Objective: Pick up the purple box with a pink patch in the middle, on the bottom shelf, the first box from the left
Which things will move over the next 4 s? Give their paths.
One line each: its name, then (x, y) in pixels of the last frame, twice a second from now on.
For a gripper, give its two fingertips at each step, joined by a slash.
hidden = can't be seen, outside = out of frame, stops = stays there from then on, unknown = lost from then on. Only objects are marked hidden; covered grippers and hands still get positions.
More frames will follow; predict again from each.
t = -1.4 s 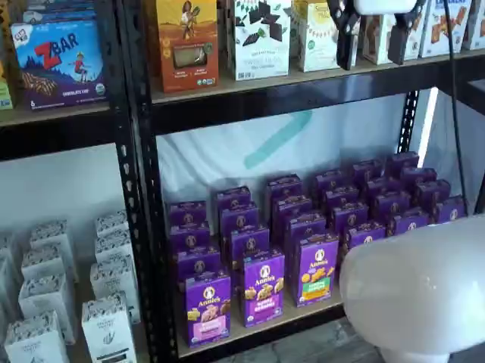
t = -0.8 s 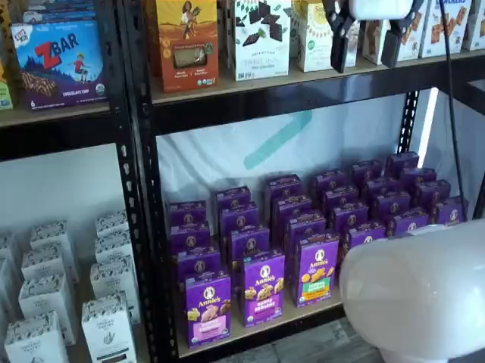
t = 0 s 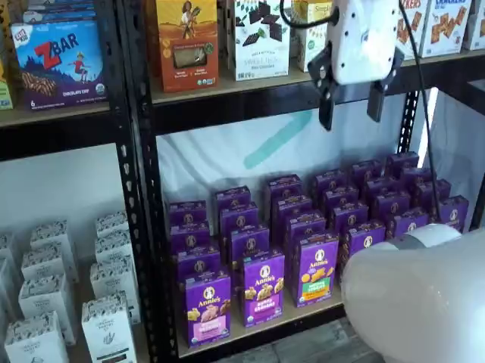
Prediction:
robot gripper: (327, 129)/(375, 121) (316, 163)/(362, 155) (306, 197)/(349, 190) (298, 223)/(338, 215) (290, 242)/(329, 234) (281, 258)/(319, 250) (268, 261)/(304, 253) (254, 264)/(290, 256) (243, 266)/(278, 258)

